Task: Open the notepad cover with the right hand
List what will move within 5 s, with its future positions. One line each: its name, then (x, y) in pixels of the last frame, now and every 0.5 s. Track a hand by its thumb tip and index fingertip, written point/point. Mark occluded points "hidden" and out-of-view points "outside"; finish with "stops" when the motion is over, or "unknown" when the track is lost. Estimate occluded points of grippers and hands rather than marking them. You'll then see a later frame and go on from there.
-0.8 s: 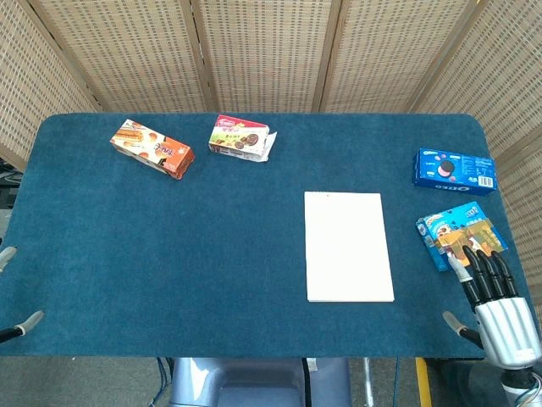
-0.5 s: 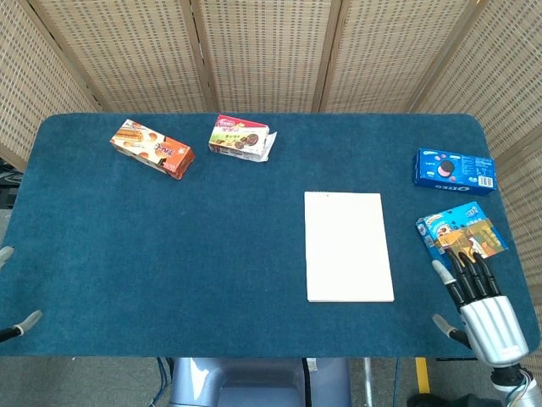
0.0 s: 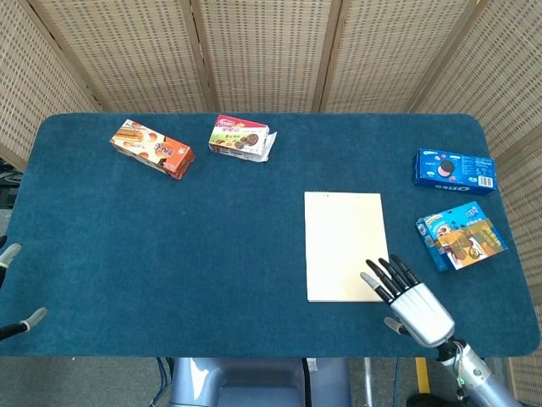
cream spiral notepad: (346, 246) (346, 246) (346, 246) (346, 246) (346, 245) (341, 238) (330, 224) (329, 223) (330, 224) (334, 234) (340, 259)
right robot hand: (385, 319)/(362, 274) (372, 313)/(345, 276) (374, 307)/(350, 274) (376, 304)/(353, 271) (377, 300)/(356, 268) (374, 290)/(356, 259) (362, 270)/(345, 235) (354, 268)/(337, 236) (353, 264)/(341, 239) (356, 269)/(347, 251) (356, 293)/(348, 279)

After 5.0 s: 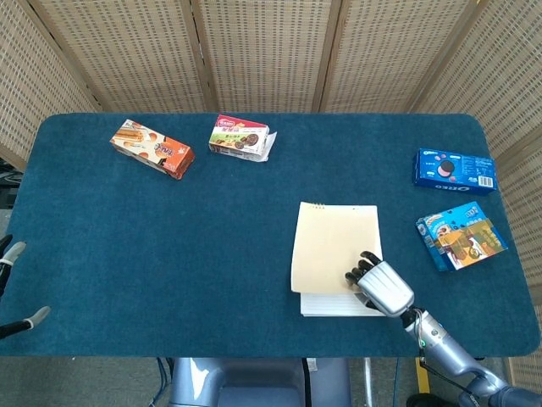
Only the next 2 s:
cream spiral notepad: (340, 259) (341, 278) (342, 257) (339, 243) (335, 233)
left robot hand: (49, 308)/(25, 243) (51, 309)/(28, 244) (51, 298)/(27, 235) (51, 290)/(28, 229) (52, 285)/(30, 224)
right robot hand: (356, 293)/(348, 279) (356, 287)/(350, 276) (357, 202)/(350, 187) (358, 173)/(355, 138) (359, 161)/(359, 106)

